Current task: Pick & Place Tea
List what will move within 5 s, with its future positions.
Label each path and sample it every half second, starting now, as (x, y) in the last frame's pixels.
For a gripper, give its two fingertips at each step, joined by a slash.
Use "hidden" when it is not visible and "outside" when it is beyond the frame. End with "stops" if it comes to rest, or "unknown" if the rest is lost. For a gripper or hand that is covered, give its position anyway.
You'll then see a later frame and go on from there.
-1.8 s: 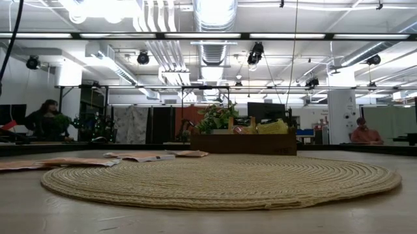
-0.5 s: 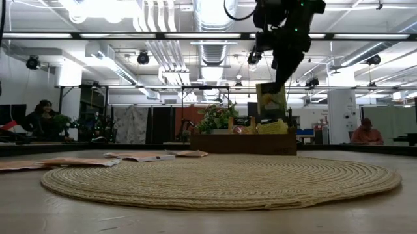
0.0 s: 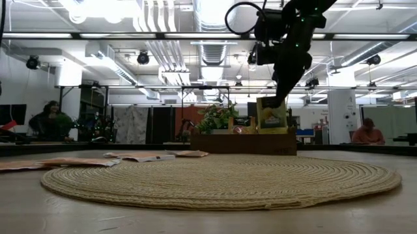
yellow and black tea packet: (272, 115) (276, 127) (273, 130) (267, 132) stops
robot's left gripper: outside outside outside outside outside outside outside outside (118, 1)/outside (95, 26)/(83, 6) (112, 19)/outside
robot's right gripper: (276, 104)/(276, 104) (281, 117)/(281, 117) (280, 123)/(280, 123) (269, 119)/(269, 119) (274, 124)/(273, 124) (260, 94)/(260, 96) (256, 49)/(256, 55) (254, 21)/(254, 31) (250, 4)/(250, 14) (249, 7)/(250, 17) (230, 45)/(231, 51)

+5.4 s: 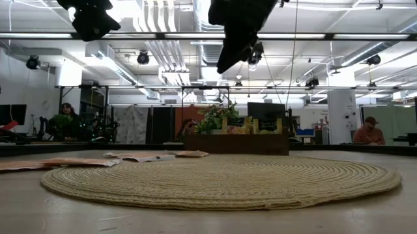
round woven placemat: (221, 181) (221, 181) (221, 181) (221, 181) (221, 181) (221, 181) (223, 182) (226, 184) (229, 185) stops
orange and white Tazo tea packet: (147, 157) (147, 157) (147, 157) (147, 157) (147, 157) (147, 157) (153, 147) (163, 131) (172, 115) hidden hidden
robot's left gripper: (116, 20)/(110, 1) (133, 26)/(126, 12) (136, 52)/(128, 41) (138, 80)/(126, 74) (136, 95)/(125, 92) (135, 109)/(120, 109) (141, 146)/(126, 150) (143, 156)/(135, 158) (149, 128)/(148, 128) (186, 4)/(185, 3) outside
robot's right gripper: (220, 68)/(219, 72) (232, 64)/(233, 68) (242, 59)/(242, 64) (247, 63)/(247, 67) (247, 63)/(246, 67) (247, 62)/(246, 67) (247, 62)/(246, 67) (247, 62)/(246, 67) (247, 60)/(246, 65) outside outside

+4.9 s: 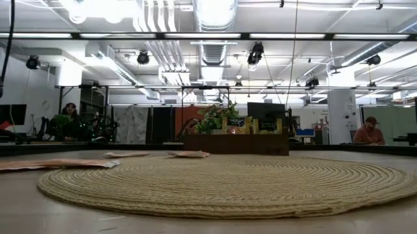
orange and white Tazo tea packet: hidden hidden hidden hidden hidden hidden hidden hidden hidden (201, 76) (202, 104)
robot's right gripper: outside outside outside outside outside outside outside outside (208, 6)/(208, 6) (205, 67)/(205, 67) (205, 93)/(205, 93)

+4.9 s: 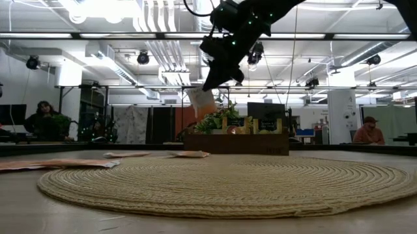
orange and white Tazo tea packet: (203, 103) (199, 110) (204, 120) (205, 124) (206, 127) (207, 129) (210, 136) stops
robot's right gripper: (206, 91)/(206, 91) (202, 99)/(202, 99) (208, 108)/(208, 108) (210, 115)/(210, 115) (210, 116)/(210, 116) (209, 116)/(210, 116) (207, 112)/(211, 114) (196, 58)/(199, 63) (206, 37)/(206, 44) (215, 72)/(214, 76) (208, 117)/(206, 118)

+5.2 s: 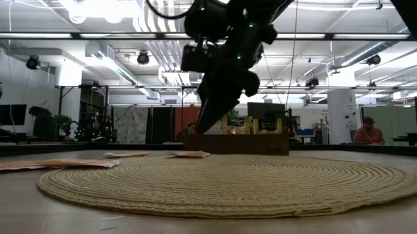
orange and white Tazo tea packet: (190, 154) (189, 154) (188, 153) (188, 151) (189, 139) (197, 124) (205, 109) (206, 105) (207, 113) (208, 121) (206, 125)
robot's right gripper: (200, 131)/(198, 130) (200, 157)/(197, 154) (201, 156)/(199, 153) (200, 154)/(200, 154) (195, 120)/(195, 120) (202, 70)/(202, 70) (211, 78)/(211, 78) (214, 90)/(214, 90) (215, 99)/(215, 99) (215, 106)/(215, 106) (212, 104)/(212, 104)

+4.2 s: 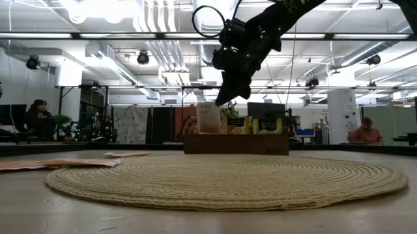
orange and white Tazo tea packet: (208, 119) (207, 123) (206, 127) (206, 131) (208, 135) (208, 139) stops
robot's left gripper: outside outside outside outside outside outside outside outside outside outside (117, 27)/(107, 9)
robot's right gripper: (217, 104)/(217, 104) (213, 105)/(213, 105) (212, 113)/(212, 113) (215, 117)/(215, 117) (216, 118)/(217, 119) (216, 114)/(221, 115) (203, 70)/(205, 75) (209, 47)/(210, 54) (204, 18)/(205, 28) (193, 17)/(195, 27) (212, 20)/(213, 28)

